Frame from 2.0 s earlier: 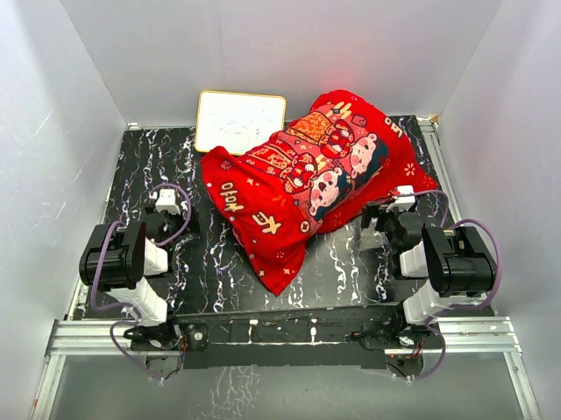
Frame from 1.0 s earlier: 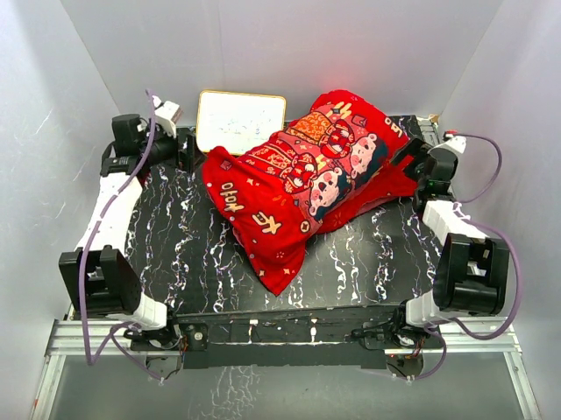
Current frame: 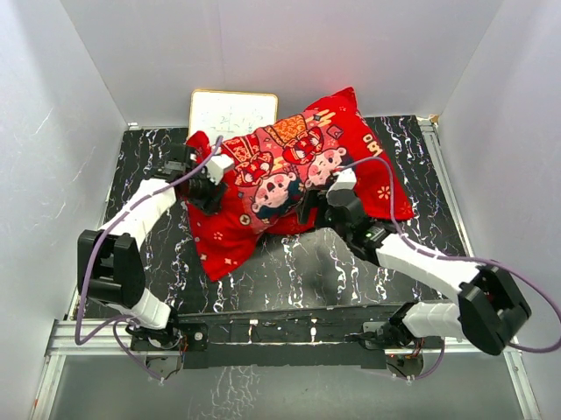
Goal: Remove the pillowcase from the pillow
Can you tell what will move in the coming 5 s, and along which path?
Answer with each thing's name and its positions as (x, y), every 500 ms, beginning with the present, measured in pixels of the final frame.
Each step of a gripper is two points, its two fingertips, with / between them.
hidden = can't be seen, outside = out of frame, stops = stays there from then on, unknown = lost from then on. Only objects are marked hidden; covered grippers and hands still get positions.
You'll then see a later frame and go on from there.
red patterned pillowcase: (289, 178) (283, 178) (281, 178) (271, 181) (271, 181) (271, 181) (265, 172) (259, 171) (264, 194) (268, 211) (273, 212)
robot's left gripper: (209, 201)/(218, 210) (195, 192)/(197, 194) (183, 189)/(205, 202) (169, 217)/(190, 231) (150, 212)/(173, 225) (169, 240)/(179, 244) (170, 185)/(171, 186) (131, 87)/(133, 88) (156, 133)/(158, 133) (187, 108)/(189, 109) (199, 112)/(200, 113)
robot's right gripper: (298, 207)/(324, 207) (361, 181)/(388, 193) (346, 193)/(358, 197) (344, 196)/(370, 205) (341, 222)/(367, 233) (338, 234)/(355, 239) (343, 216)/(344, 217) (373, 138)/(375, 138) (361, 163)/(370, 165) (230, 127)/(259, 98) (193, 161)/(204, 128)

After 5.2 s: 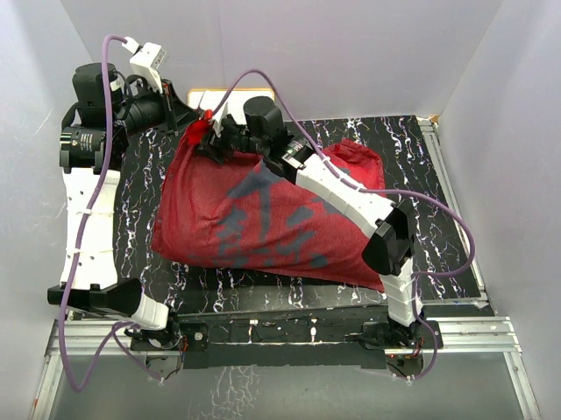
red patterned pillowcase: (275, 212) (299, 206) (325, 199) (318, 197) (292, 168) (230, 131) (248, 147) (266, 156) (261, 167) (251, 179) (246, 179)
robot's left gripper: (199, 113)/(201, 114) (177, 144)/(207, 161) (207, 178)/(225, 194) (229, 188)/(232, 192) (209, 101)/(210, 102) (191, 65)/(193, 66) (234, 103)/(235, 104) (271, 116)/(272, 118) (270, 130)/(271, 131) (255, 128)/(263, 149) (248, 115)/(259, 140)
robot's right gripper: (195, 148)/(201, 133) (254, 130)/(255, 128) (269, 119)/(270, 118) (264, 121)/(264, 120) (271, 70)/(272, 68) (291, 62)/(293, 60) (319, 80)/(343, 66) (286, 99)/(304, 68) (274, 127)/(280, 114) (265, 145)/(266, 142) (260, 147)/(262, 144)

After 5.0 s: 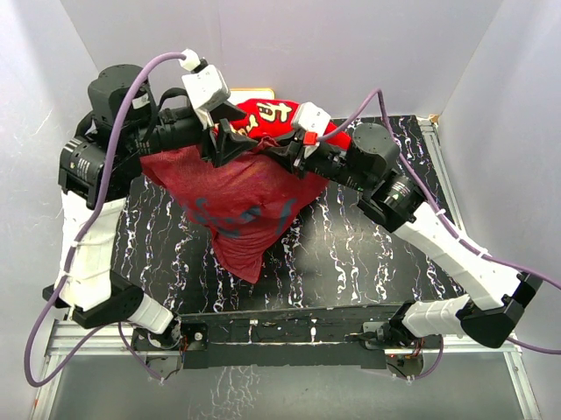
red patterned pillowcase: (245, 178) (246, 178) (247, 178) (251, 175) (258, 171) (258, 174) (257, 175) (256, 175) (254, 176) (253, 180) (267, 179)
white pillow: hidden hidden hidden hidden (257, 170) hidden hidden hidden (251, 173) (248, 181) (263, 183)
robot's left gripper: (248, 116)/(259, 141) (241, 117)/(252, 135) (235, 109)/(245, 125) (249, 108)/(250, 110) (261, 99)/(262, 101) (268, 107)/(269, 108) (269, 109)/(270, 111) (265, 106)/(266, 107) (257, 94)/(258, 96) (268, 60)/(270, 63) (260, 51)/(262, 53)
robot's right gripper: (260, 147)/(261, 144) (256, 147)/(258, 144) (254, 148)/(256, 145) (258, 153)/(268, 134) (257, 156)/(266, 116) (250, 159)/(256, 121) (246, 149)/(251, 130) (235, 146)/(236, 143) (234, 152)/(235, 149) (212, 237)/(212, 233) (249, 225)/(250, 221)

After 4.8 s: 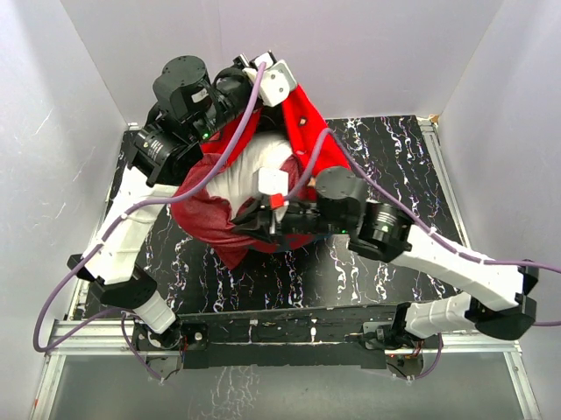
red patterned pillowcase: (259, 184) (282, 168) (291, 153) (289, 154) (286, 155) (288, 155) (287, 156) (284, 155) (279, 155) (276, 148) (263, 153)
white pillow: (254, 186) (279, 172) (295, 149) (292, 152) (292, 149) (295, 147) (296, 148) (293, 149) (291, 152) (289, 153) (282, 159)
robot's left gripper: (270, 61)/(271, 64) (261, 44)/(263, 46) (260, 51)/(262, 53) (244, 52)/(246, 54) (240, 59)/(242, 61) (245, 75)/(247, 77) (241, 67)/(243, 68) (236, 64)/(238, 66) (237, 57)/(239, 59) (182, 32)/(184, 34) (199, 44)/(201, 45)
robot's right gripper: (228, 230)/(229, 226) (273, 223)/(282, 203) (316, 131)/(346, 126) (292, 95)/(319, 96) (319, 96)/(346, 97) (341, 108)/(374, 110) (348, 75)/(384, 76) (341, 96)/(349, 95) (352, 107)/(354, 107) (377, 119)/(380, 120) (333, 118)/(353, 109)

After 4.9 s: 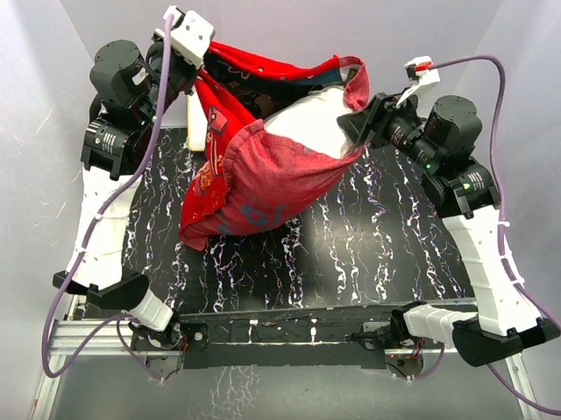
red patterned pillowcase: (264, 150) (262, 161) (255, 166) (247, 172) (235, 178) (236, 180) (229, 180) (227, 166) (226, 168) (239, 167) (253, 170)
white pillow: (283, 154) (278, 178) (270, 186) (262, 193) (249, 201) (250, 191) (244, 174) (246, 163) (244, 162) (250, 149) (259, 145)
robot's left gripper: (195, 43)/(198, 45) (206, 48)/(208, 49) (206, 51)/(208, 52) (204, 55)/(206, 57) (207, 61)/(209, 63) (182, 48)/(219, 81) (185, 100)/(210, 127) (184, 105)/(214, 131) (188, 105)/(201, 114) (134, 104)/(137, 105) (170, 136)/(172, 137)
robot's right gripper: (338, 117)/(356, 113) (311, 124)/(327, 92) (249, 212)/(255, 177) (262, 221)/(267, 180) (229, 203)/(229, 200) (219, 159)/(220, 156) (218, 123)/(220, 121) (224, 117)/(226, 115) (220, 123)/(222, 122) (244, 109)/(246, 108) (259, 98)/(261, 97)

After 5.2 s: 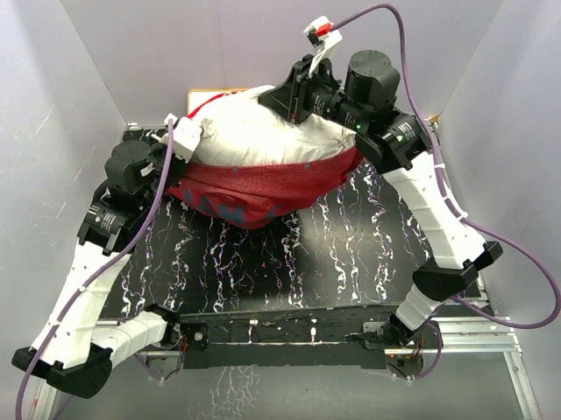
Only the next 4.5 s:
red patterned pillowcase: (259, 171) (300, 187) (279, 177) (272, 176) (271, 177) (262, 175) (254, 179) (245, 183) (231, 190) (233, 194)
white pillow: (263, 145) (291, 153) (269, 150) (267, 155) (271, 155) (260, 141) (253, 141) (252, 144) (244, 138) (249, 146)
robot's left gripper: (176, 148)/(178, 149) (165, 106)/(205, 138) (209, 81)/(239, 120) (236, 131)/(248, 154) (238, 123)/(241, 126) (225, 92)/(228, 94) (222, 96)/(225, 98) (220, 94)/(223, 96) (207, 83)/(211, 85) (218, 92)/(221, 94)
robot's right gripper: (261, 94)/(263, 93) (277, 83)/(279, 82) (252, 93)/(253, 91) (242, 109)/(244, 107) (271, 95)/(294, 83) (351, 112)/(382, 104) (316, 109)/(340, 110) (330, 135)/(352, 136) (341, 159)/(358, 163) (341, 105)/(365, 77)

